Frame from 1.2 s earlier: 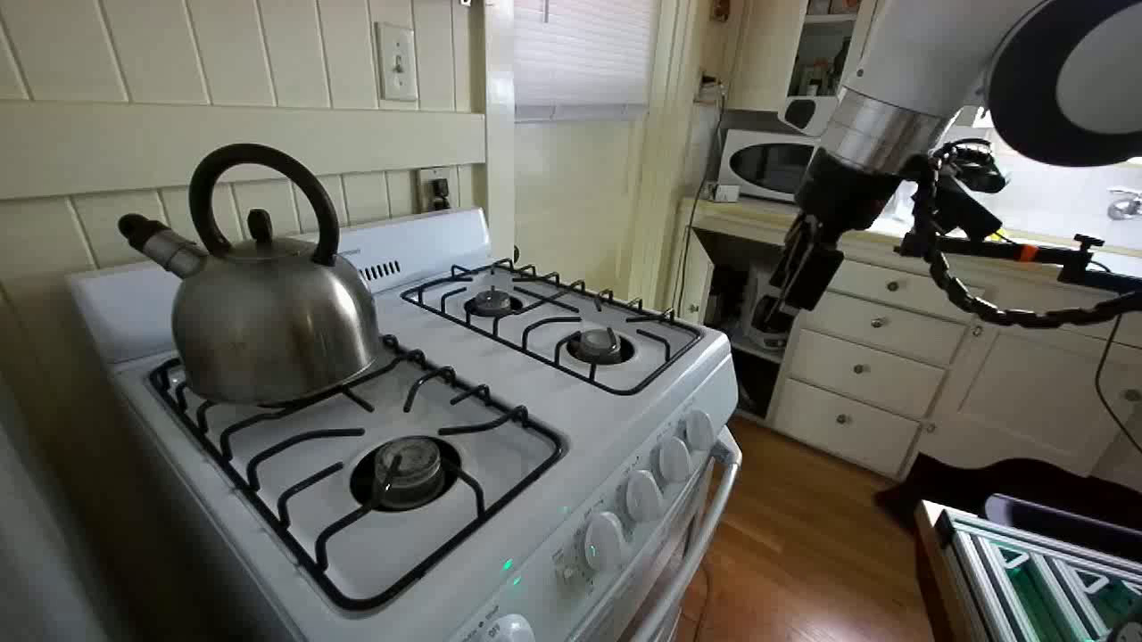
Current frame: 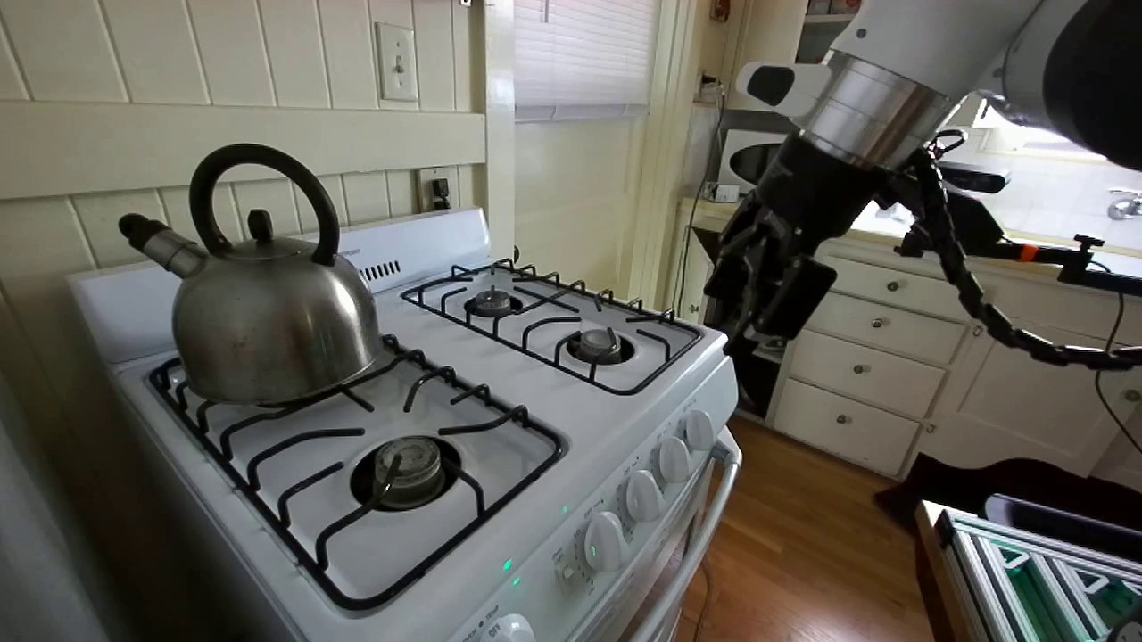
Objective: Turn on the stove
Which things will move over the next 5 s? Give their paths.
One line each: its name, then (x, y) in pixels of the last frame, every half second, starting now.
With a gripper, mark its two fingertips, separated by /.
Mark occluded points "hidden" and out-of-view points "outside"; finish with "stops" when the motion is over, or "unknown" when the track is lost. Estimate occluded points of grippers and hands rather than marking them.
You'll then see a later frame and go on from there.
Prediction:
gripper: (711, 299)/(732, 355) (667, 354)/(720, 423) (652, 370)/(714, 443) (671, 416)/(730, 501) (684, 445)/(734, 539) (688, 454)/(723, 547) (691, 516)/(692, 619) (646, 562)/outside (605, 611)/(595, 633) (597, 594)/(597, 595) (583, 588)/(583, 588)

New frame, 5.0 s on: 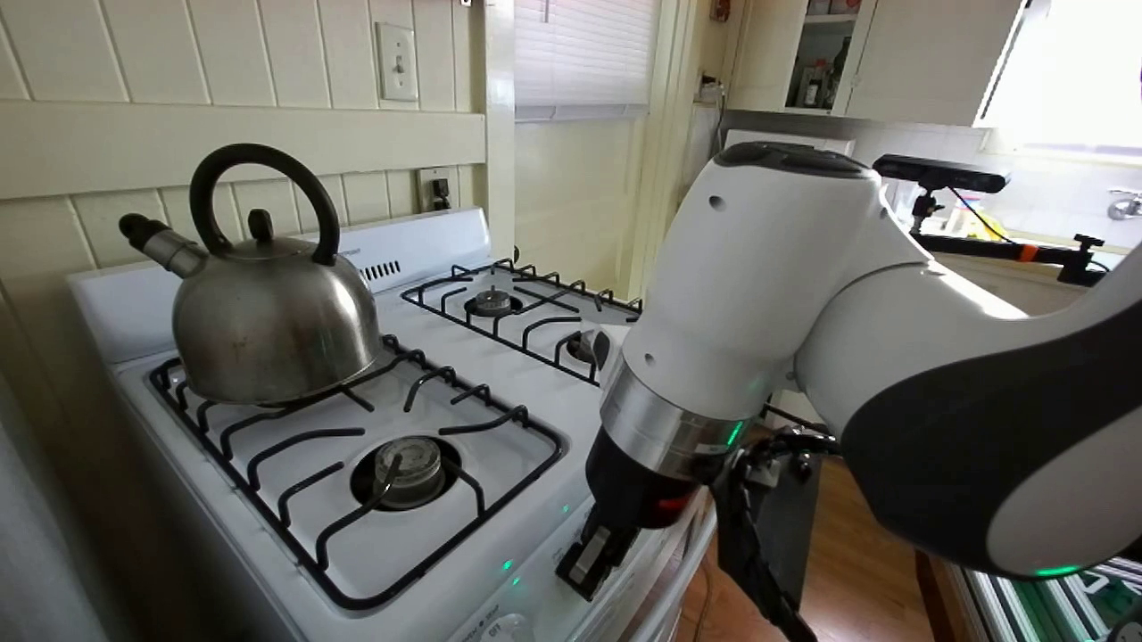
gripper: (583, 588)/(583, 588) (586, 596)/(586, 597) (581, 582)/(581, 582) (580, 582)/(580, 582) (574, 574)/(573, 575) (574, 575)/(573, 576) (574, 575)/(574, 575) (576, 579)/(575, 580) (601, 559)/(601, 560) (629, 527)/(622, 538) (670, 487)/(643, 541)

